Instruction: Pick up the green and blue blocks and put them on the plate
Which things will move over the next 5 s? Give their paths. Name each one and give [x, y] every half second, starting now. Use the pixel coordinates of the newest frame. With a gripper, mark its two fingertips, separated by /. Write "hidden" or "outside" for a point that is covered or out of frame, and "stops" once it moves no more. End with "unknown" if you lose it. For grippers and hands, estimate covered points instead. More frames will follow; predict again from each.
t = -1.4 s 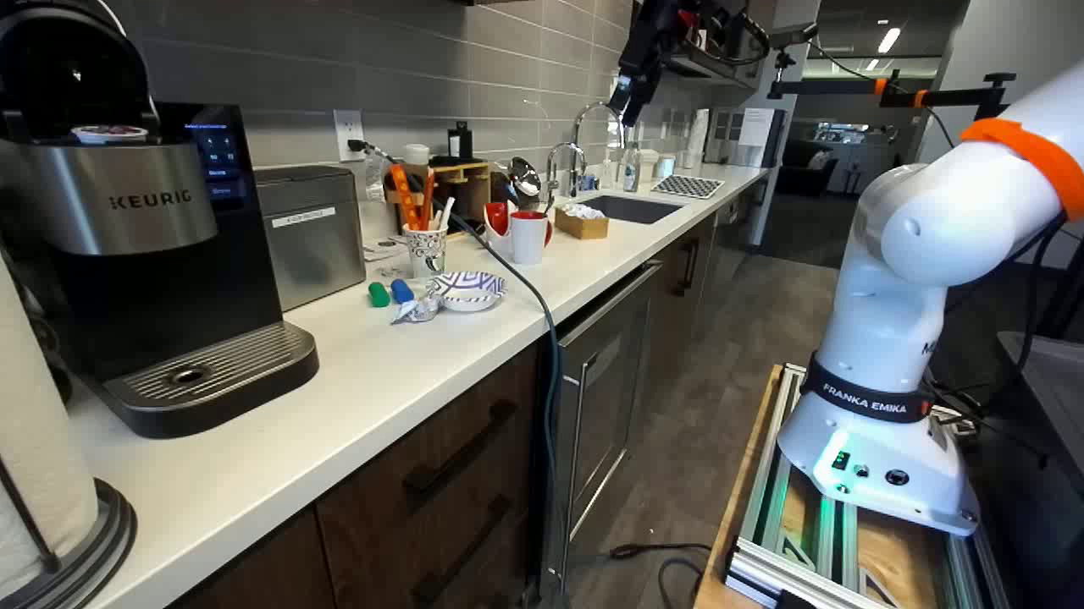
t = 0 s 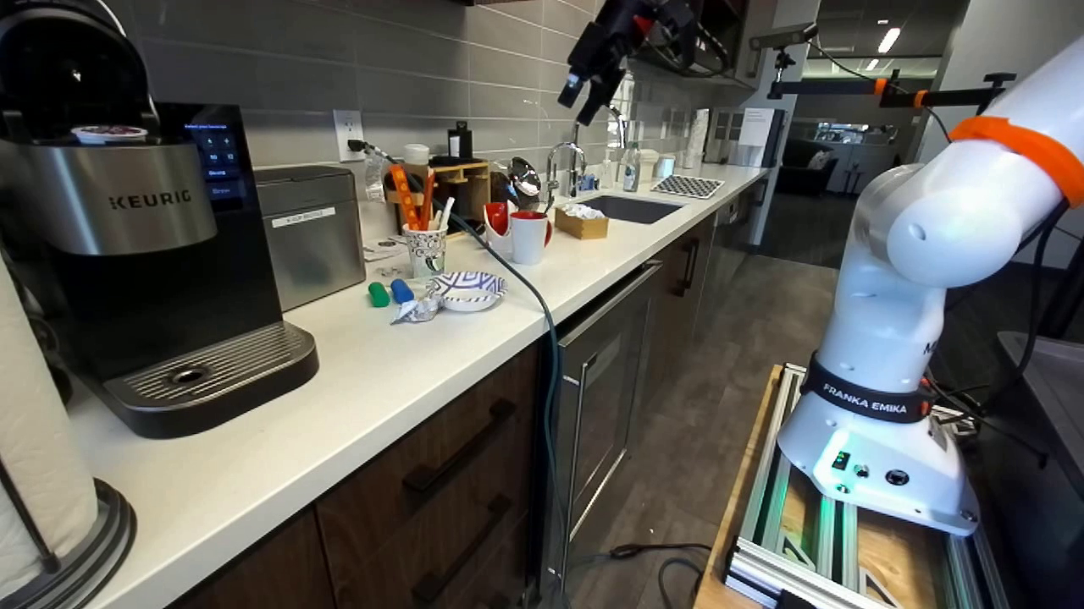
gripper: [583, 125]/[567, 109] [506, 182]/[477, 171] [476, 190]/[440, 178] [450, 220]/[402, 213] [431, 249]/[380, 252] [428, 256]/[378, 263] [426, 259]/[378, 268] [413, 268]/[366, 276] [411, 278]/[365, 287] [407, 290]/[361, 298] [403, 294]/[371, 299]

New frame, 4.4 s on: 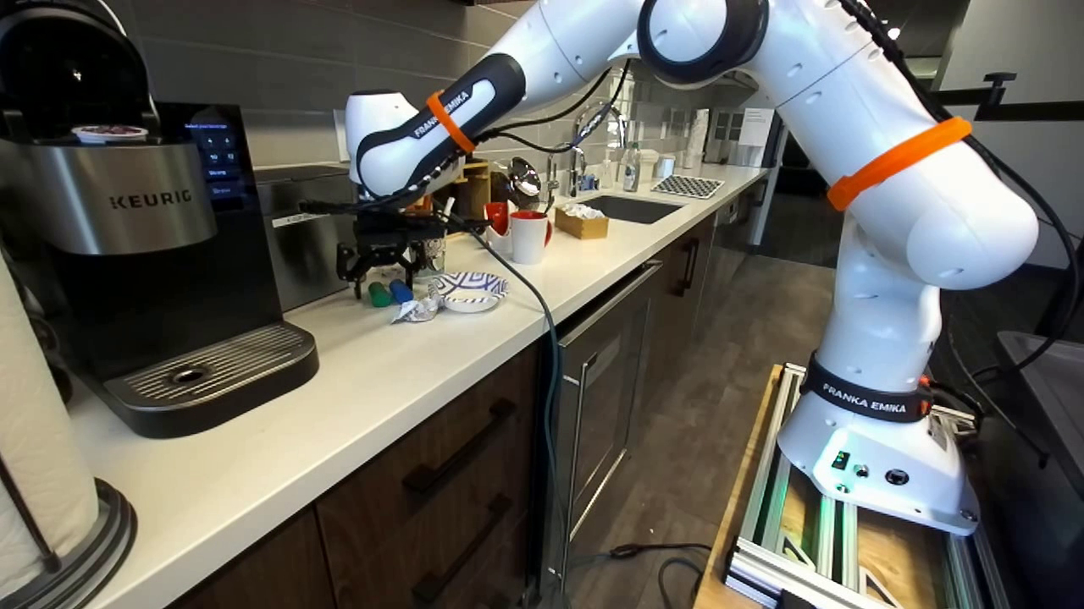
green block: [378, 294] [378, 293] [375, 279] [372, 267] [407, 265] [443, 264] [471, 262] [478, 262] [464, 263] [462, 268] [458, 279]
blue block: [400, 293] [396, 292] [392, 276] [389, 266] [425, 264] [461, 263] [490, 262] [495, 261] [481, 263] [479, 268] [476, 279]
gripper: [408, 288]/[361, 296] [404, 294]/[369, 300] [391, 296]/[378, 298] [383, 290]/[377, 292] [398, 282]/[392, 283] [447, 291]/[442, 291] [476, 291]/[471, 291] [484, 290]/[479, 290] [470, 288]/[465, 289] [474, 289]/[461, 290] [484, 284]/[446, 287]

